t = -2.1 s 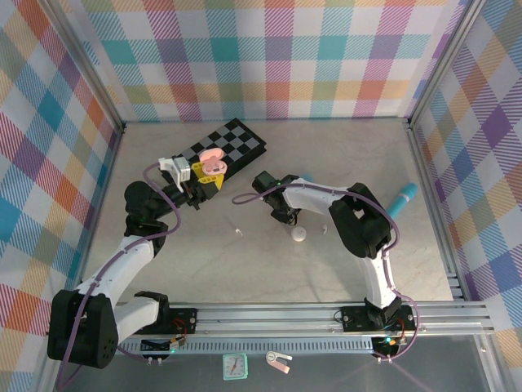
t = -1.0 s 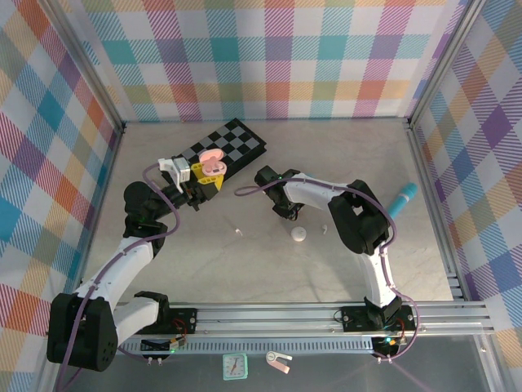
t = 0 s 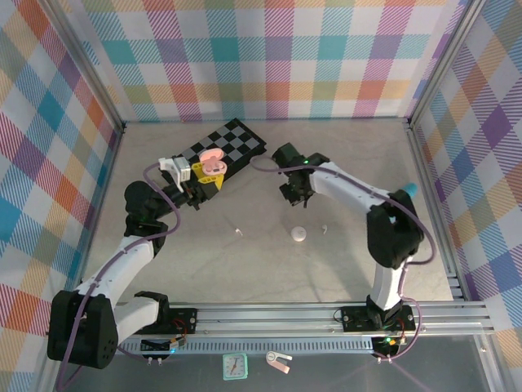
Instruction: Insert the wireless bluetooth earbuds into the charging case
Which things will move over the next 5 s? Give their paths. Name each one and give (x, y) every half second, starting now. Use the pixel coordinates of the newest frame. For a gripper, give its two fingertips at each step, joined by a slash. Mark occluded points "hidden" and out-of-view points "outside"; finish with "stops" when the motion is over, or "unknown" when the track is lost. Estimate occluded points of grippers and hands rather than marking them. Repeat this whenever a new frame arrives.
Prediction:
pink charging case: (213, 162) (227, 163) (248, 165) (259, 166) stops
robot's left gripper: (216, 166)/(221, 174) (230, 166)/(235, 175) (250, 169)/(254, 178) (261, 170)/(266, 179) (266, 170)/(271, 179) (267, 168)/(272, 177) (267, 168)/(272, 177) (267, 167)/(271, 177) (265, 170)/(270, 179) (263, 169)/(268, 179) (261, 162)/(267, 172)
robot's right gripper: (296, 196)/(300, 194) (290, 184)/(294, 183) (272, 174)/(276, 173) (262, 163)/(265, 163) (259, 163)/(262, 163) (258, 164)/(262, 165) (258, 164)/(263, 165) (267, 163)/(275, 163) (270, 147)/(280, 146) (266, 155)/(276, 154) (279, 158)/(288, 166)

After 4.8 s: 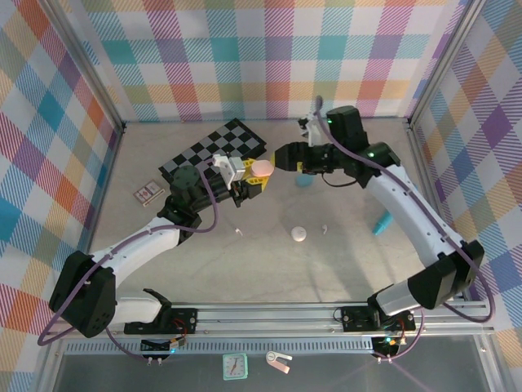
pink charging case: (262, 168) (263, 161) (261, 155) (264, 158) (268, 161) (276, 165) (294, 176) (300, 186) (303, 197) (303, 197) hidden
robot's left gripper: (262, 167)/(268, 177) (264, 160)/(269, 170) (263, 154)/(269, 164) (271, 162)/(276, 172) (272, 160)/(277, 170) (266, 157)/(279, 182) (258, 182)/(271, 211) (254, 189)/(268, 218) (253, 192)/(267, 219) (249, 189)/(264, 215) (247, 191)/(262, 217)
robot's right gripper: (273, 161)/(285, 163) (275, 161)/(277, 172) (274, 154)/(275, 165) (279, 152)/(280, 164) (270, 159)/(270, 165) (274, 163)/(276, 166) (296, 169)/(300, 173) (299, 194)/(304, 197) (303, 189)/(318, 197) (303, 209)/(324, 213) (293, 229)/(313, 232)

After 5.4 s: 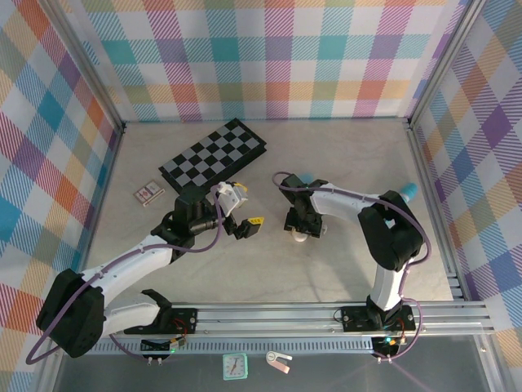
white charging case: (299, 234) (299, 234) (297, 212) (295, 191) (290, 182) (290, 180) (289, 190) (290, 206) (290, 212) (289, 209) (287, 208)
robot's left gripper: (247, 191)/(262, 217) (247, 191)/(262, 217) (251, 184)/(271, 206) (265, 181)/(288, 195) (283, 183)/(298, 189) (291, 184)/(295, 185) (284, 185)/(287, 188) (289, 210)/(290, 215) stops
robot's right gripper: (292, 230)/(309, 234) (293, 230)/(306, 233) (293, 208)/(304, 214) (290, 182)/(299, 190) (285, 174)/(294, 183) (286, 173)/(294, 182) (299, 164)/(315, 174) (303, 203)/(320, 179) (296, 215)/(306, 187) (295, 213)/(306, 185) (296, 200)/(312, 172)

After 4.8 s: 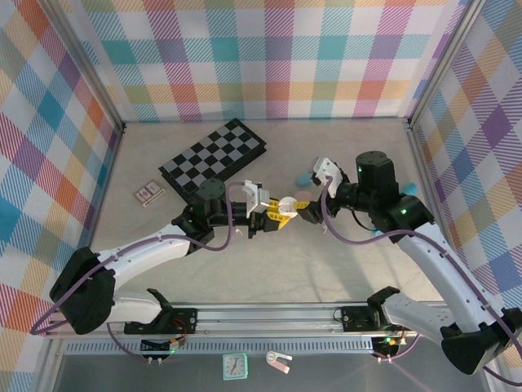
white charging case: (288, 207) (286, 208) (282, 208) (279, 210) (279, 210) (280, 211) (280, 211) (282, 209) (285, 205) (289, 199) (291, 196)
robot's left gripper: (289, 212)/(289, 218) (286, 213)/(287, 218) (282, 213)/(283, 218) (279, 214)/(279, 220) (278, 214)/(279, 219) (279, 215)/(280, 220) (279, 215)/(280, 220) (281, 215)/(282, 220) (286, 207)/(287, 211) (288, 205)/(290, 209) (290, 201)/(291, 205)
robot's right gripper: (296, 203)/(310, 175) (301, 202)/(319, 172) (324, 196)/(348, 193) (319, 215)/(339, 219) (320, 223)/(332, 225) (322, 226)/(329, 228) (323, 228)/(328, 229) (325, 223)/(329, 223) (324, 193)/(329, 193) (306, 187)/(310, 186) (297, 187)/(301, 186)

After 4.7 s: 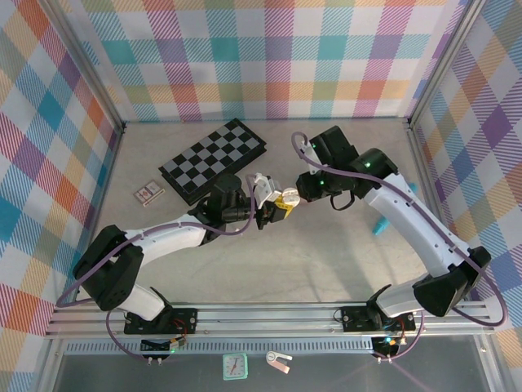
white charging case: (290, 197) (291, 195) (289, 194) (289, 194) hidden (289, 192) (289, 192) (289, 192) (288, 191) (287, 189) (285, 185)
robot's left gripper: (290, 202)/(291, 206) (290, 200)/(291, 204) (289, 199)/(291, 203) (289, 199)/(291, 203) (289, 198)/(291, 201) (289, 196)/(291, 200) (289, 196)/(291, 200) (289, 196)/(290, 200) (288, 194)/(290, 198) (288, 194)/(290, 198) (285, 190)/(288, 193)
robot's right gripper: (302, 189)/(306, 187) (294, 188)/(298, 186) (292, 189)/(296, 188) (290, 192)/(295, 190) (286, 194)/(299, 189) (289, 185)/(302, 181) (289, 186)/(295, 184) (288, 188)/(293, 187) (287, 188)/(301, 184) (288, 187)/(302, 184) (295, 189)/(309, 186)

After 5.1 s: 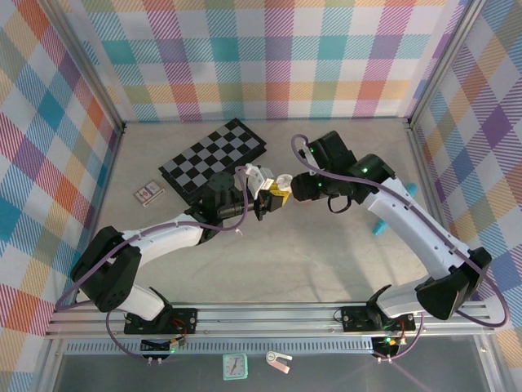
white charging case: (285, 184) (284, 183) (282, 184) (263, 181) (214, 174) (174, 172) (167, 175) (166, 177) (173, 177) (190, 175) (203, 174)
white earbud: (288, 187) hidden hidden (268, 183) (218, 174) (178, 171) (171, 174) (170, 175) (177, 175) (194, 175) (207, 174)
white earbud: (239, 232) (239, 232) (239, 232) (239, 232) (239, 232) (239, 232) (239, 232) (239, 232) (249, 233) (271, 236) (288, 238)
robot's left gripper: (286, 189)/(288, 193) (285, 188)/(287, 192) (284, 189)/(286, 192) (268, 186)/(271, 190) (216, 178)/(220, 181) (174, 178)/(179, 179) (170, 181)/(174, 181) (169, 182)/(174, 182) (170, 183)/(175, 183) (182, 180)/(186, 181) (209, 180)/(213, 182)
robot's right gripper: (296, 189)/(311, 185) (285, 188)/(301, 184) (296, 184)/(312, 181) (299, 182)/(316, 180) (277, 193)/(292, 192) (242, 212)/(255, 209) (230, 223)/(239, 219) (234, 230)/(242, 225) (237, 230)/(241, 228) (255, 233)/(260, 230) (284, 239)/(289, 237)

